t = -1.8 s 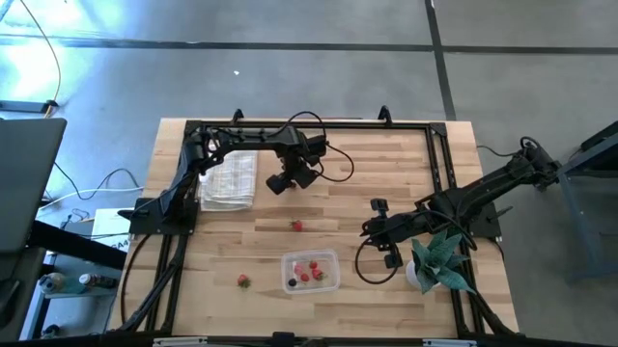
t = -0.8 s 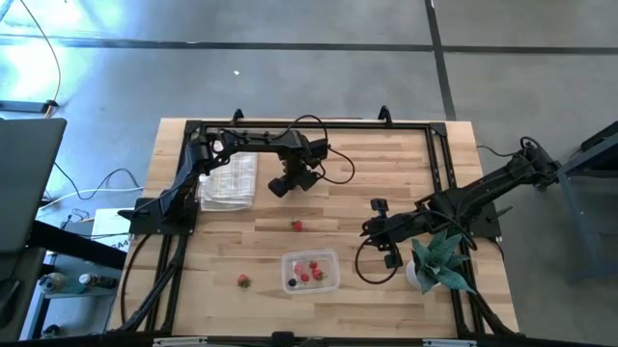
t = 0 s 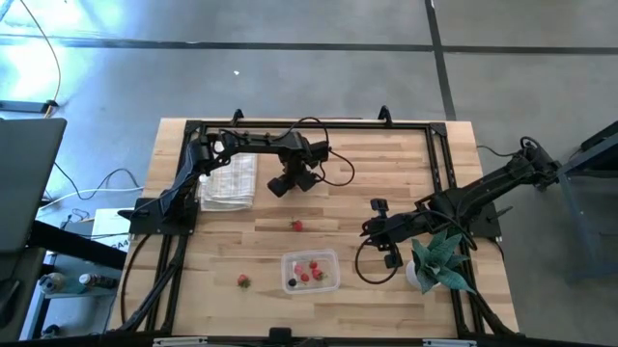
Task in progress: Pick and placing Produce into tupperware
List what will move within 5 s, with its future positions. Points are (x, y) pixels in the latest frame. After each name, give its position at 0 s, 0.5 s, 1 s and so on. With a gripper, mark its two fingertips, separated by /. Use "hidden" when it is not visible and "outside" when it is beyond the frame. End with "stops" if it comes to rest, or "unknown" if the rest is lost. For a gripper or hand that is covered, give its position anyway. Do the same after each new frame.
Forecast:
robot's left gripper: (294, 180)/(290, 185) (294, 180)/(290, 185) (294, 181)/(290, 185) (291, 183)/(289, 185) (298, 179)/(296, 181) (292, 182)/(290, 184) (280, 209)/(278, 212) (286, 255)/(283, 258) (298, 270)/(296, 273) (307, 265)/(305, 268) (307, 269)/(305, 271)

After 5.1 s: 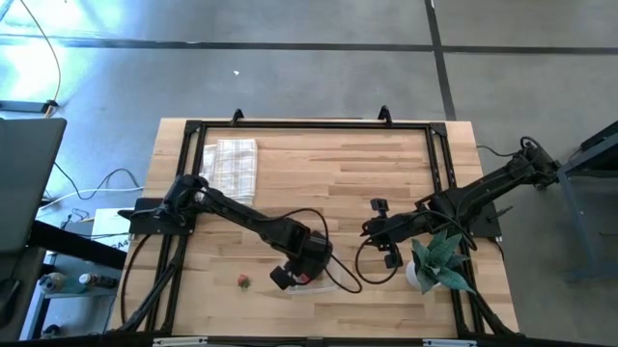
robot's left gripper: (307, 269)/(305, 271) (303, 268)/(301, 270) (304, 266)/(299, 271) (305, 266)/(302, 269) (293, 240)/(290, 244) (294, 212)/(291, 216) (291, 206)/(288, 209) (294, 214)/(290, 216) (297, 221)/(293, 222) (299, 226)/(295, 228) (305, 222)/(295, 227)

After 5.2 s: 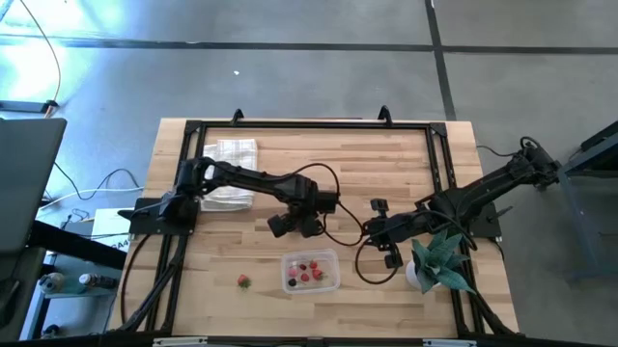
robot's left gripper: (304, 223)/(295, 228) (301, 226)/(292, 230) (291, 223)/(283, 229) (285, 222)/(277, 227) (280, 222)/(273, 227) (282, 223)/(274, 228) (282, 223)/(275, 228) (282, 222)/(275, 228) (282, 223)/(275, 228) (291, 220)/(288, 222) (290, 218)/(286, 225)

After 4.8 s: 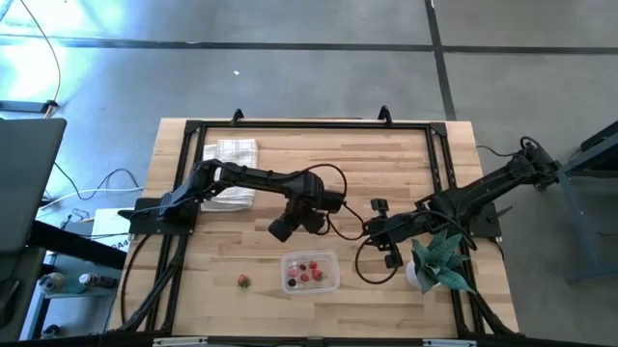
robot's left gripper: (293, 223)/(290, 226) (282, 222)/(277, 231) (281, 224)/(276, 233) (270, 225)/(265, 235) (271, 226)/(264, 237) (266, 232)/(259, 242) (270, 240)/(263, 249) (276, 243)/(270, 253) (278, 244)/(273, 254) (278, 248)/(274, 259) (279, 249)/(274, 259)

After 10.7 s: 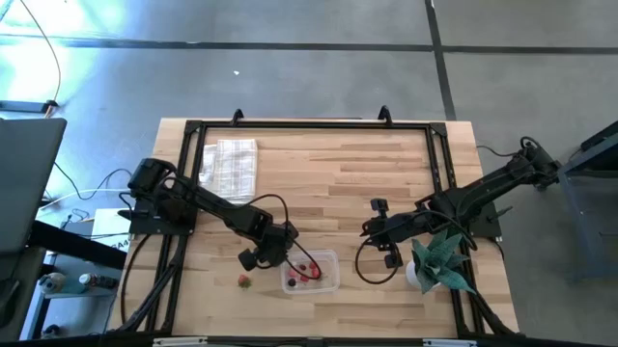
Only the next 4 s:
robot's left gripper: (281, 255)/(274, 259) (284, 248)/(277, 253) (312, 248)/(305, 254) (321, 263)/(314, 268) (330, 267)/(323, 272) (326, 265)/(319, 270) (323, 266)/(317, 271) stops

